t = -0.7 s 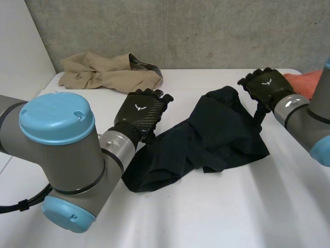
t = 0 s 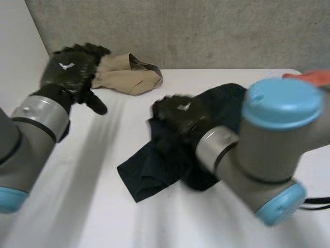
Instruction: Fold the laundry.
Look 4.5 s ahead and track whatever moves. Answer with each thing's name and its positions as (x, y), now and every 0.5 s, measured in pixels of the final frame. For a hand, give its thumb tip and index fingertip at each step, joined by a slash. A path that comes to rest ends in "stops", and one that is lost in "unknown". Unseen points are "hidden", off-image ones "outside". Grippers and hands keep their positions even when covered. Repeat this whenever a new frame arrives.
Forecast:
black shorts: (190, 141) (185, 143) (180, 145) (180, 67) (188, 118) (187, 133) (188, 133) (193, 143) (185, 116) (174, 53)
left robot hand: (104, 111)/(108, 52) (122, 133)/(127, 98) (141, 154)/(146, 145) (113, 49)/(120, 37) (131, 150)/(140, 129) (116, 170)/(125, 135) (126, 170)/(134, 157) (108, 173)/(120, 161) (106, 125)/(117, 112) (99, 41)/(105, 30)
right robot hand: (161, 147)/(154, 118) (187, 132)/(179, 113) (212, 117)/(205, 109) (246, 38)/(239, 25) (243, 137)/(232, 118) (253, 157)/(236, 126) (245, 156)/(233, 143) (262, 152)/(251, 139) (256, 119)/(245, 106) (250, 42)/(241, 28)

